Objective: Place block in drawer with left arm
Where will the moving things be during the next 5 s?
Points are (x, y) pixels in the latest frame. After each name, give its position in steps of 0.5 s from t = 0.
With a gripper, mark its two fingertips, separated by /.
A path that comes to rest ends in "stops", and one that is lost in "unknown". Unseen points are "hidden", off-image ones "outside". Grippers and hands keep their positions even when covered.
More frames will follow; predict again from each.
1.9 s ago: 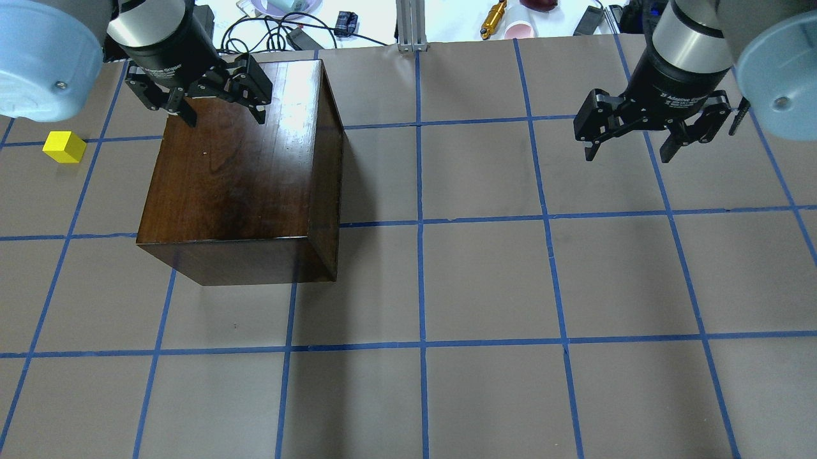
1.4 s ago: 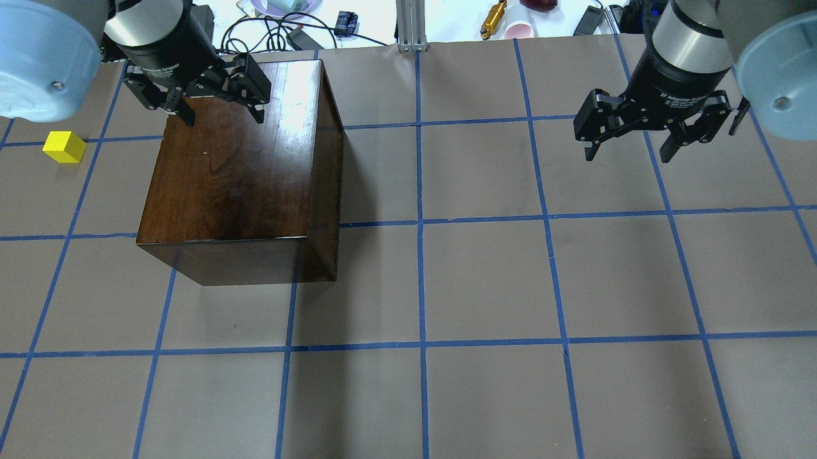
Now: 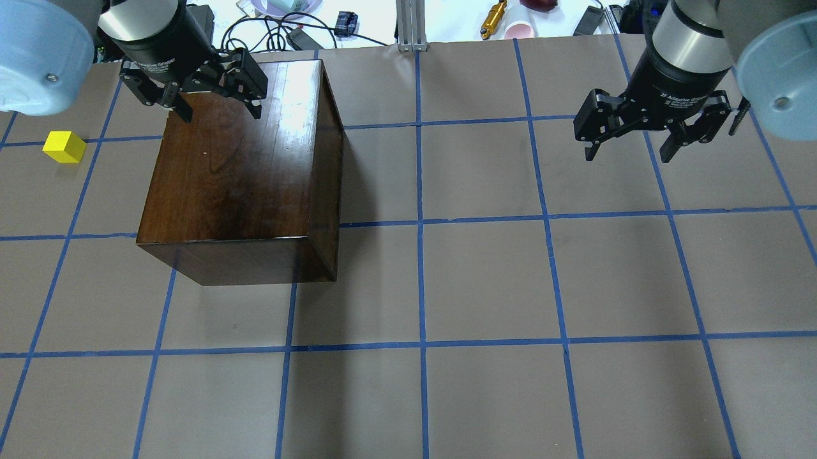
wooden drawer: (231, 167) (231, 167) (231, 167) (231, 167) (231, 167) (231, 167) (231, 167) (230, 167) (226, 167) (217, 167) (200, 168)
robot's left gripper: (193, 117)/(256, 113) (157, 116)/(216, 111) (93, 128)/(146, 121) (69, 142)/(116, 137) (100, 160)/(138, 153) (130, 174)/(163, 163) (139, 180)/(170, 169) (141, 182)/(171, 171) (139, 181)/(164, 173) (122, 181)/(148, 173) (112, 180)/(139, 173)

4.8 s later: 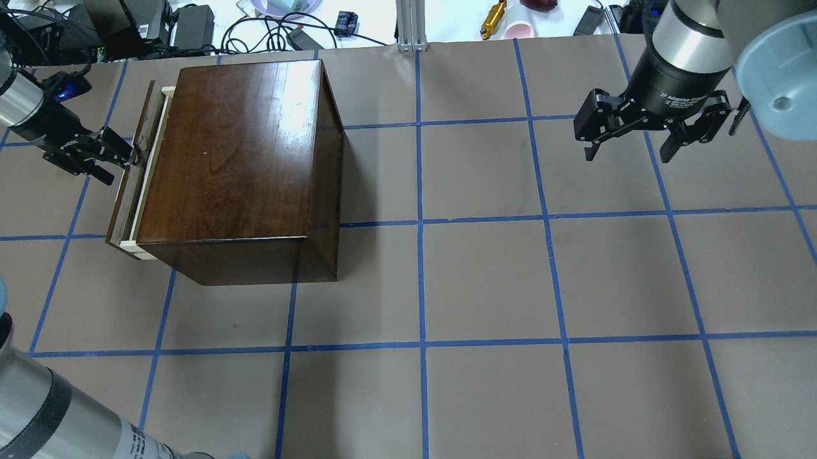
wooden drawer: (203, 168) (196, 168) (187, 170) (178, 170) (168, 170) (158, 171) stops
robot's left gripper: (115, 181)/(141, 173) (107, 180)/(133, 173) (94, 178)/(121, 171) (83, 175)/(111, 170) (74, 174)/(102, 170) (60, 174)/(89, 172) (55, 172)/(85, 170) (32, 151)/(65, 150) (25, 129)/(60, 130) (37, 127)/(71, 129) (41, 131)/(75, 136)

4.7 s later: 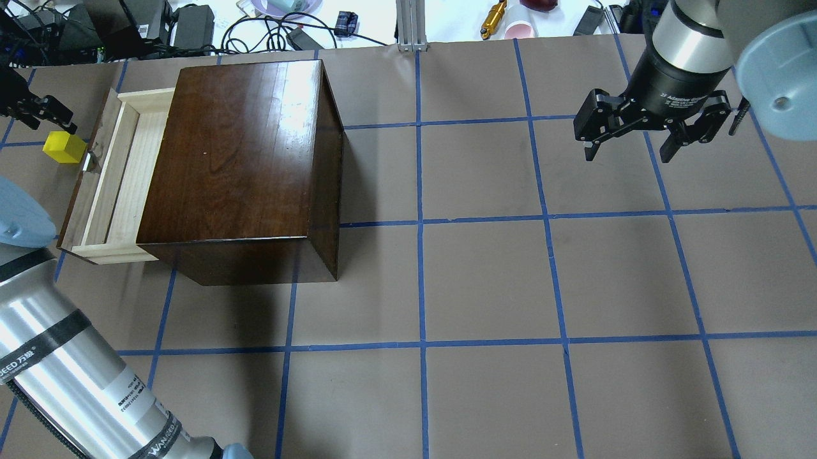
yellow block: (64, 147) (64, 147) (64, 147) (60, 144) (47, 137) (44, 139) (48, 147) (64, 154) (97, 160) (130, 166) (135, 169)
robot's left gripper: (39, 126)/(73, 130) (42, 134)/(76, 139) (45, 142)/(78, 146) (50, 143)/(71, 145) (30, 132)/(53, 135) (18, 135)/(43, 136) (24, 148)/(52, 146) (72, 151)/(102, 148) (105, 159)/(133, 157) (124, 168)/(150, 165) (113, 164)/(156, 161)

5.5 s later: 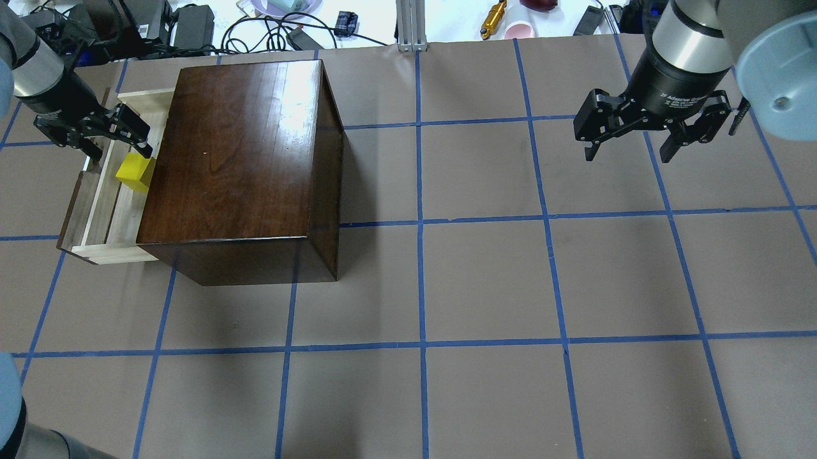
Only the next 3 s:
robot's left gripper: (88, 152)/(138, 149) (42, 150)/(101, 147) (64, 150)/(127, 148) (135, 142)/(202, 139) (166, 142)/(233, 139) (182, 137)/(247, 134) (181, 137)/(246, 134)

